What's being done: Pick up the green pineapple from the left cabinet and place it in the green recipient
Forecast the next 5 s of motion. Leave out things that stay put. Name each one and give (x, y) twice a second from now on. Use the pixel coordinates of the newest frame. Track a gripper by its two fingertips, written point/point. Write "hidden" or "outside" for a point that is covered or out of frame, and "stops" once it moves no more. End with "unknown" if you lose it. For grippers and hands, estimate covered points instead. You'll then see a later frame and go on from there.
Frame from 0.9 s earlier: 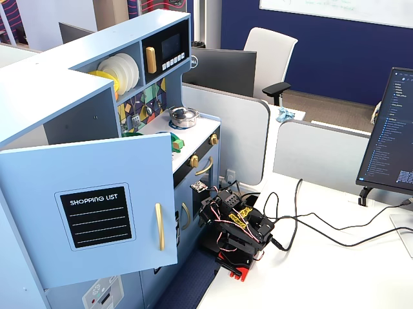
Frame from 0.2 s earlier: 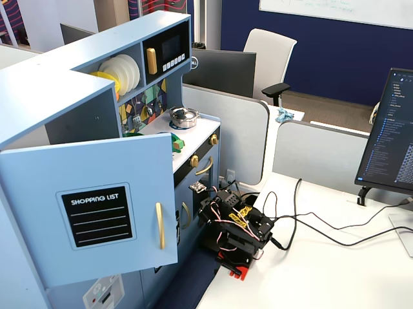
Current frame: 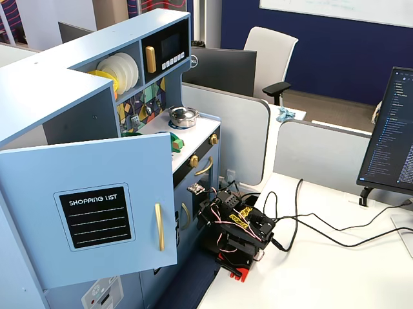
black robot gripper: (198, 229)/(196, 227) (175, 214)/(173, 211) (157, 205)/(156, 199) (145, 208)/(144, 195) (132, 214)/(132, 199) (119, 215)/(119, 200) (110, 216)/(111, 201) (105, 214)/(105, 202) (104, 212)/(105, 202) (133, 189)/(135, 179) (146, 152)/(151, 144)

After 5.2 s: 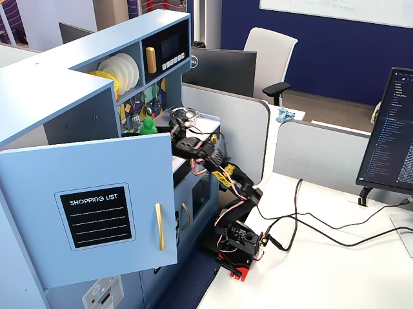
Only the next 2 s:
green toy pineapple: (148, 129) (130, 131) hidden hidden hidden
black robot gripper: (145, 137)/(151, 130) (127, 138)/(132, 131) (130, 138)/(137, 128) (139, 146)/(145, 136) (166, 193)/(165, 188)

